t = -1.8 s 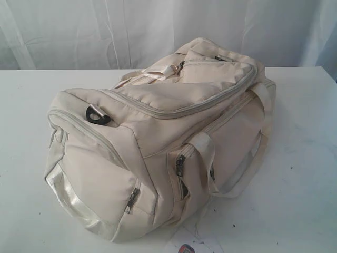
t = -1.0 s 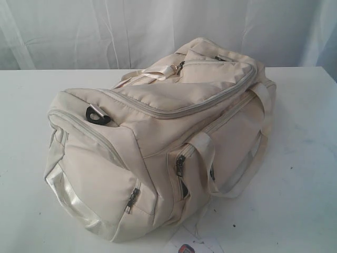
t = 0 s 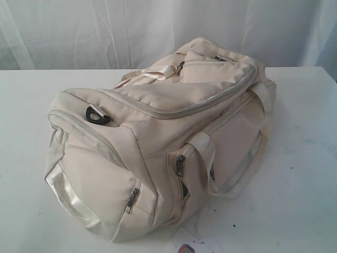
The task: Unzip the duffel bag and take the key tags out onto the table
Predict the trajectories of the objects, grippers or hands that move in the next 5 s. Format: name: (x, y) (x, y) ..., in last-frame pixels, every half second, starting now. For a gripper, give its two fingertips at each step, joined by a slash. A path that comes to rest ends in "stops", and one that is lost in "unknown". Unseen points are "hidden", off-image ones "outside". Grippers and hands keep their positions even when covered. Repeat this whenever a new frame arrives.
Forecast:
cream duffel bag: (159, 139) (159, 139) (159, 139) (159, 139) (148, 145) (137, 151) (134, 154) stops
robot's left gripper: outside outside (69, 27)/(70, 28) (177, 26)/(195, 74) (161, 99)/(162, 105) (110, 116)/(111, 122) (116, 77)/(124, 112) (100, 9)/(101, 10) (143, 27)/(154, 24) (158, 56)/(170, 42) (164, 67)/(179, 53)
robot's right gripper: outside outside (265, 19)/(265, 19) (236, 45)/(236, 45) (237, 46)/(237, 46) (238, 48)/(238, 48) (236, 41)/(236, 41) (238, 43)/(238, 43) (239, 49)/(239, 49) (239, 54)/(239, 54) (237, 62)/(237, 62)

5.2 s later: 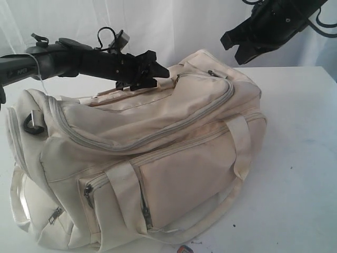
robot's left gripper: (167, 62)/(182, 49) (172, 63)/(184, 51) (181, 55)/(182, 54) (167, 44)/(168, 43) (168, 37)/(168, 37) (169, 34)/(170, 34) (168, 33)/(169, 32) (169, 30)/(169, 29) (169, 28)/(170, 28) (169, 31)/(169, 31) (166, 27)/(167, 27)
robot's right gripper: (237, 62)/(237, 62) (237, 60)/(237, 60) (237, 60)/(237, 60) (237, 60)/(237, 60) (218, 62)/(222, 60) (187, 43)/(199, 31) (167, 59)/(179, 47) (161, 55)/(173, 41) (164, 61)/(170, 54) (168, 56)/(172, 52) (170, 44)/(174, 41)

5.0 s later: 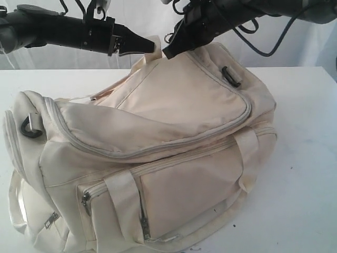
robot's left gripper: (166, 27)/(167, 27) (167, 25)/(168, 24) (171, 29)/(172, 28) stops
robot's right gripper: (170, 44)/(174, 41) (181, 44)/(185, 42) (176, 63)/(180, 60) (172, 74)/(183, 61) (171, 59)/(180, 43) (173, 81)/(181, 63) (172, 71)/(177, 62) (166, 70)/(168, 66) (168, 56)/(168, 55) (176, 47)/(176, 45) (188, 57)/(189, 56)

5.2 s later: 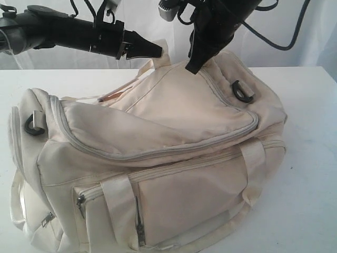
robot's left gripper: (173, 30)/(173, 30) (174, 30)/(174, 29) (173, 30)/(174, 29) (173, 30)/(174, 30) (175, 32)/(175, 31) (174, 31)/(175, 30) (175, 31)/(175, 31) (175, 31)/(176, 31) (173, 28)/(174, 27) (165, 27)/(166, 26) (162, 24)/(163, 24)
robot's right gripper: (193, 59)/(193, 58) (198, 69)/(199, 68) (205, 78)/(205, 77) (210, 92)/(211, 91) (214, 90)/(215, 89) (202, 64)/(203, 63) (193, 63)/(194, 63) (203, 70)/(203, 69) (217, 93)/(218, 93) (236, 114)/(237, 114) (270, 145)/(271, 144)

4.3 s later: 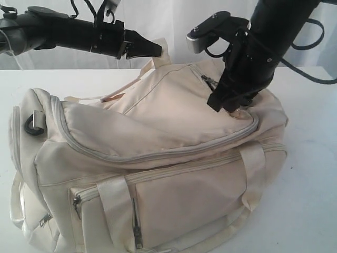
robot's left gripper: (173, 28)/(174, 28) (162, 25)/(163, 24) (159, 22)/(160, 21) (154, 27)/(163, 18) outside outside (69, 31)/(71, 32) (236, 48)/(237, 50) (266, 45)/(291, 88) (275, 62)/(297, 102) (277, 68)/(297, 107)
robot's right gripper: (224, 111)/(225, 110) (256, 129)/(256, 129) (265, 194)/(265, 193) (255, 182)/(255, 182) (259, 126)/(259, 126) (323, 78)/(323, 78) outside (272, 81)/(272, 81) (262, 75)/(266, 75) stops

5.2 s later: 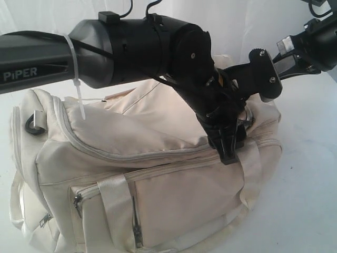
robot's left gripper: (274, 72)/(294, 110) (273, 80)/(289, 112) (273, 72)/(290, 104) (278, 79)/(285, 92) (274, 67)/(295, 102) (263, 37)/(282, 72) (263, 61)/(278, 96) (277, 70)/(289, 108) (280, 79)/(296, 118) (314, 90)/(311, 134) (312, 90)/(307, 133)

